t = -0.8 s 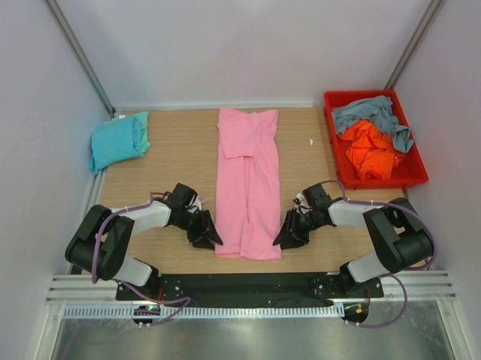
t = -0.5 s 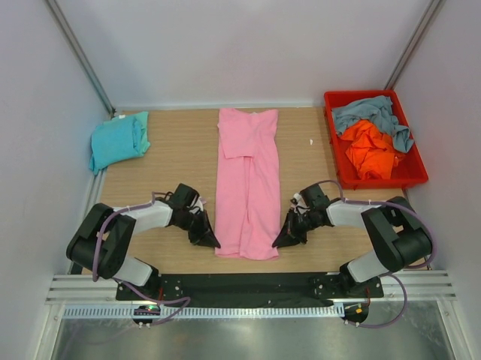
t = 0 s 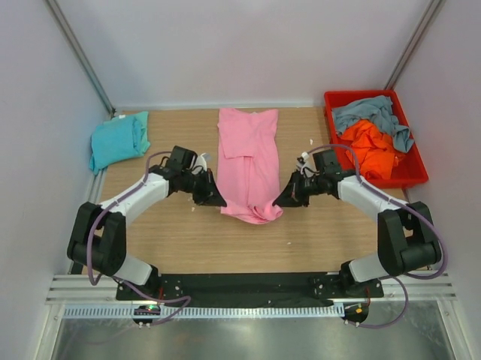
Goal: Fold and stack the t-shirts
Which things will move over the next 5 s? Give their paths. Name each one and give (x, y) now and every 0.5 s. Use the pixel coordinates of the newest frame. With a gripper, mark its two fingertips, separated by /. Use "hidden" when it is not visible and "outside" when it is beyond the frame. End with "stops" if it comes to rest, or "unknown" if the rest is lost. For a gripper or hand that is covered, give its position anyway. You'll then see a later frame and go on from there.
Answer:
pink t-shirt: (249, 165) (249, 155) (249, 150) (250, 149) (250, 149) (250, 149) (249, 151) (248, 156) (248, 160) (247, 159) (246, 156)
robot's left gripper: (226, 205)/(226, 205) (228, 170)/(228, 170) (230, 147)/(230, 147) (218, 158)/(228, 153) (215, 178)/(227, 172) (218, 188)/(230, 180) (224, 188)/(227, 185) (225, 175)/(225, 175) (222, 161)/(222, 161) (224, 154)/(224, 154) (207, 147)/(218, 140)
robot's right gripper: (274, 205)/(274, 205) (275, 169)/(275, 169) (274, 147)/(274, 147) (278, 140)/(286, 144) (281, 182)/(288, 187) (278, 184)/(285, 191) (276, 185)/(278, 186) (280, 173)/(280, 173) (285, 161)/(285, 161) (280, 148)/(280, 148) (271, 136)/(281, 138)

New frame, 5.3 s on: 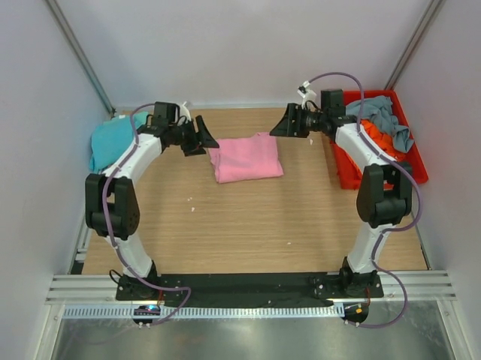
pink t-shirt: (247, 158) (247, 158) (247, 158) (243, 159) (217, 163) (166, 156) (140, 139) (133, 138) (126, 139) (122, 140) (122, 142)
robot's left gripper: (207, 152)/(218, 146) (205, 169)/(214, 161) (217, 159)/(223, 150) (228, 157)/(228, 157) (201, 149)/(201, 149) (152, 147)/(152, 147) (127, 118)/(127, 118) (115, 114)/(115, 114) (103, 115)/(103, 115) (90, 126)/(100, 128) (145, 105)/(173, 109)
robot's right gripper: (270, 135)/(280, 135) (260, 153)/(269, 155) (254, 151)/(263, 154) (253, 153)/(262, 155) (280, 146)/(297, 136) (290, 162)/(309, 151) (295, 163)/(315, 153) (298, 163)/(317, 154) (299, 163)/(318, 153) (299, 162)/(318, 154) (305, 162)/(326, 156)

